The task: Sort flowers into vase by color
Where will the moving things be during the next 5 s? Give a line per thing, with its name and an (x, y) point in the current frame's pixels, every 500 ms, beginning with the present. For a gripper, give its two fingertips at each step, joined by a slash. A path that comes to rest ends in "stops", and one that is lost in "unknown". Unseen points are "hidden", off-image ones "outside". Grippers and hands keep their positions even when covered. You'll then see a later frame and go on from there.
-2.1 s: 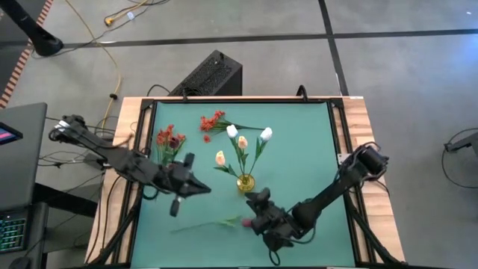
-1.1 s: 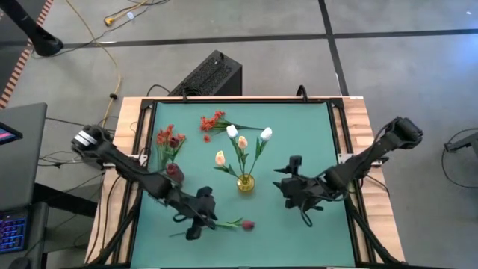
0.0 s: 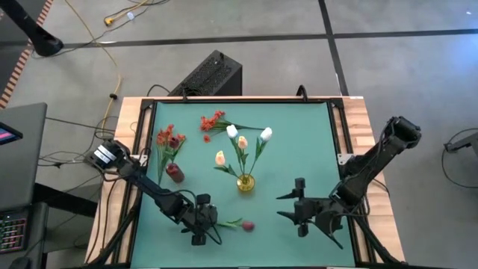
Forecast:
dark pink tulip: (222, 226) (227, 226) (199, 189) (176, 162) (138, 138) (137, 123) (139, 122) (135, 127) (131, 132) (136, 151) (140, 170)
robot's left gripper: (213, 222)/(213, 223) (217, 218)/(217, 218) (196, 178)/(196, 179) (179, 156)/(179, 156) (154, 141)/(154, 141) (151, 131)/(151, 131) (154, 130)/(154, 130) (161, 137)/(161, 137) (147, 138)/(147, 138) (138, 165)/(138, 165) (150, 175)/(150, 175)
robot's right gripper: (277, 212)/(276, 198) (302, 256)/(293, 241) (309, 243)/(302, 230) (281, 183)/(279, 173) (281, 166)/(281, 163) (277, 168)/(277, 166) (276, 168)/(276, 166) (274, 168)/(274, 166) (271, 166)/(271, 164) (268, 180)/(268, 178) (243, 196)/(243, 194)

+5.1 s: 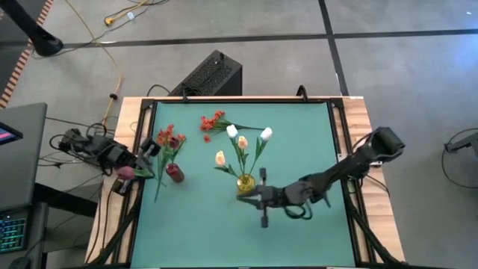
dark pink tulip: (140, 174) (141, 184) (145, 193) (151, 198) (155, 196) (157, 190) (160, 186) (163, 181) (165, 182) (166, 187) (167, 191)
robot's left gripper: (154, 177)/(154, 177) (156, 187)/(156, 187) (157, 190)/(157, 190) (162, 192)/(162, 192) (165, 192)/(165, 192) (168, 185)/(168, 185) (170, 183)/(170, 183) (172, 182)/(172, 182) (178, 181)/(178, 181) (176, 183)/(176, 183) (177, 186)/(175, 189)
robot's right gripper: (237, 199)/(237, 197) (223, 210)/(223, 208) (220, 202)/(220, 200) (207, 211)/(207, 209) (184, 202)/(184, 199) (176, 192)/(179, 177) (174, 189)/(176, 174) (172, 189)/(174, 174) (172, 186)/(174, 173) (174, 183)/(174, 181) (175, 187)/(175, 187)

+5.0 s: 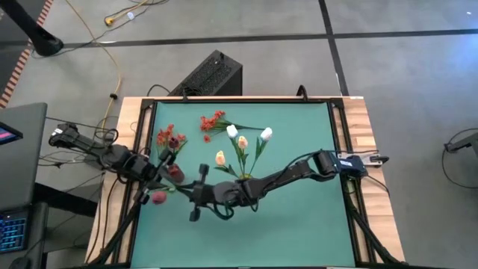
dark pink tulip: (167, 191) (164, 190) (163, 187) (149, 175) (132, 168) (135, 173) (134, 162) (147, 163) (152, 164) (157, 161) (165, 156)
dark maroon tulip: (173, 150) (173, 150) (173, 150) (168, 149) (161, 148) stops
peach tulip: (226, 167) (226, 167) (226, 167) (232, 165) (237, 163) (229, 166) (233, 162) (229, 163) stops
robot's left gripper: (177, 186)/(175, 189) (180, 187)/(177, 192) (177, 190)/(177, 190) (176, 170)/(176, 170) (150, 179)/(150, 179) (154, 181)/(154, 181) (148, 167)/(148, 167) (161, 164)/(161, 164) (163, 165)/(163, 165) (165, 162)/(165, 162) (174, 160)/(174, 160)
robot's right gripper: (175, 187)/(175, 187) (176, 188)/(176, 188) (175, 192)/(176, 189) (194, 198)/(196, 183) (213, 196)/(216, 181) (216, 190)/(221, 176) (230, 177)/(235, 169) (229, 186)/(231, 181) (230, 192)/(232, 187) (232, 199)/(234, 193) (234, 200)/(236, 195)

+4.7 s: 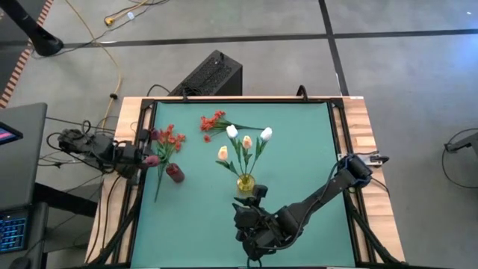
dark pink tulip: (159, 160) (169, 153) (170, 162) (162, 170) stops
robot's left gripper: (168, 161)/(168, 161) (175, 157)/(175, 157) (171, 162)/(169, 167) (162, 163)/(160, 168) (162, 160)/(160, 167) (162, 160)/(160, 166) (162, 157)/(161, 164) (162, 160)/(160, 166) (155, 176)/(152, 182) (150, 173)/(146, 179) (150, 172)/(147, 179)
robot's right gripper: (233, 201)/(235, 196) (235, 202)/(236, 197) (241, 194)/(243, 190) (273, 172)/(275, 168) (282, 154)/(284, 152) (266, 134)/(268, 131) (261, 130)/(262, 127) (264, 134)/(265, 133) (264, 129)/(264, 129) (252, 120)/(252, 119) (248, 136)/(250, 133)

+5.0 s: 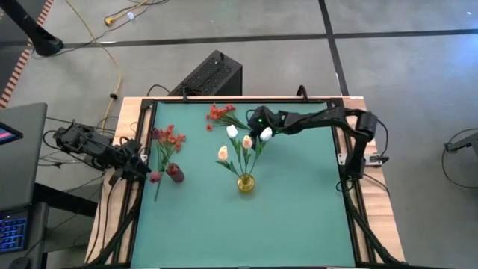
red blossom bunch: (227, 119) (227, 119) (226, 118) (226, 118) (220, 104) (208, 104) (194, 110) (181, 115) (130, 149) (112, 170) (114, 192)
robot's left gripper: (150, 172)/(147, 179) (151, 172)/(147, 178) (151, 172)/(147, 178) (150, 173)/(146, 179) (152, 169)/(149, 175) (148, 143)/(146, 151) (143, 128)/(142, 138) (138, 134)/(134, 145) (132, 158)/(124, 168) (142, 189)/(134, 197) (160, 208)/(151, 217)
robot's right gripper: (248, 136)/(250, 133) (249, 137)/(255, 129) (253, 141)/(257, 135) (253, 137)/(253, 137) (244, 126)/(245, 126) (255, 99)/(255, 99) (262, 99)/(262, 98) (224, 135)/(224, 134) (177, 171)/(177, 170) (163, 187)/(163, 186) (166, 200)/(166, 199)

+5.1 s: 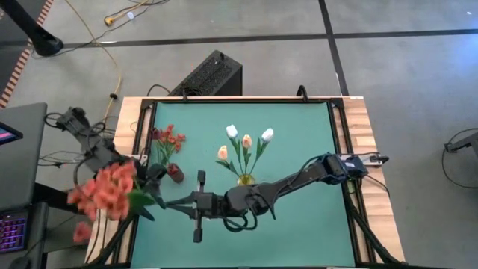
dark pink tulip: (161, 173) (161, 173) (161, 173) (161, 173) (161, 173) (160, 169) (158, 161) (163, 169) stops
red blossom bunch: (114, 197) (117, 197) (114, 191) (108, 194) (102, 197) (101, 200) (106, 200) (93, 174) (81, 139) (104, 137) (122, 142)
robot's left gripper: (164, 209)/(154, 219) (167, 198)/(158, 211) (163, 197)/(154, 210) (161, 201)/(159, 205) (160, 199)/(160, 199) (132, 222)/(132, 222) (137, 205)/(137, 205) (121, 202)/(121, 202) (131, 152)/(131, 152) (143, 146)/(143, 146) (158, 154)/(158, 154)
robot's right gripper: (166, 203)/(167, 202) (168, 206)/(168, 205) (166, 197)/(166, 196) (166, 195)/(166, 194) (166, 202)/(167, 188) (175, 215)/(177, 197) (178, 215)/(179, 198) (176, 209)/(178, 192) (177, 209)/(178, 193) stops

